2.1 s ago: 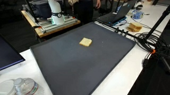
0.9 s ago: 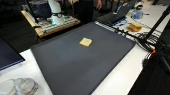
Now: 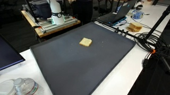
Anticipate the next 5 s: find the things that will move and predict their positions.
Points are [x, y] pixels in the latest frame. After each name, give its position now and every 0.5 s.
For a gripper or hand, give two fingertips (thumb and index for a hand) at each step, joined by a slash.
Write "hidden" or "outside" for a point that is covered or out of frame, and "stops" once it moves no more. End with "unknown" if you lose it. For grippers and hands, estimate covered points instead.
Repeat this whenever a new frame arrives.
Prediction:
human hand: outside outside outside outside [90, 7]/[92, 9] [98, 7]/[99, 9] [98, 6]/[99, 8] [96, 4]/[97, 6] [94, 3]/[95, 5] outside outside
gripper: outside outside outside outside outside outside outside [88, 4]/[89, 3] [88, 5]/[90, 4] [88, 20]/[90, 19] [86, 30]/[88, 30]

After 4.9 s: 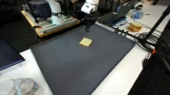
gripper: [86, 29]/[88, 29] [86, 32]/[88, 32] [86, 33]/[88, 33] [86, 37]/[88, 36] [88, 35]/[90, 36] [90, 33]/[92, 34] [92, 31]/[94, 32] [92, 33]/[94, 33] [90, 38]/[92, 38] [87, 42]/[89, 41] [84, 44]/[86, 43]

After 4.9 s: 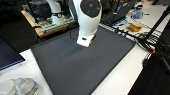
gripper: [85, 44]/[87, 43] [79, 45]/[82, 44] [76, 43]/[78, 42] [73, 40]/[75, 38] [72, 34]/[74, 33] [77, 28]/[79, 27] [82, 25]/[84, 24] [84, 26]/[86, 26] [87, 33]/[89, 33] [86, 40]/[88, 39] [85, 42]/[87, 42]

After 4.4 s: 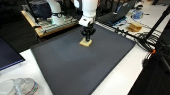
gripper: [86, 39]/[88, 38] [85, 42]/[87, 41] [86, 43]/[88, 42] stops

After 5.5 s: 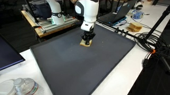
slice of white bread: [86, 42] [86, 42] [85, 42] [83, 42] stops
gripper: [86, 43]/[88, 43] [86, 43]/[88, 43] [85, 43]/[87, 42] [83, 42]/[85, 42] [82, 41]/[84, 41] [82, 40]/[84, 40] [81, 40]/[83, 40] [83, 37]/[85, 37] [86, 34]/[88, 34] [88, 32]/[90, 33] [89, 35]/[91, 35]

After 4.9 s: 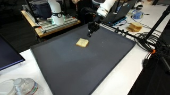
gripper: [89, 34]/[90, 34] [90, 39]/[92, 38] [89, 43]/[91, 42] [87, 46]/[89, 45] [82, 47]/[84, 46] [77, 45]/[79, 43] [73, 40]/[75, 39] [74, 35]/[76, 34] [78, 30]/[80, 29] [80, 26]/[82, 25] [81, 24]/[83, 24]

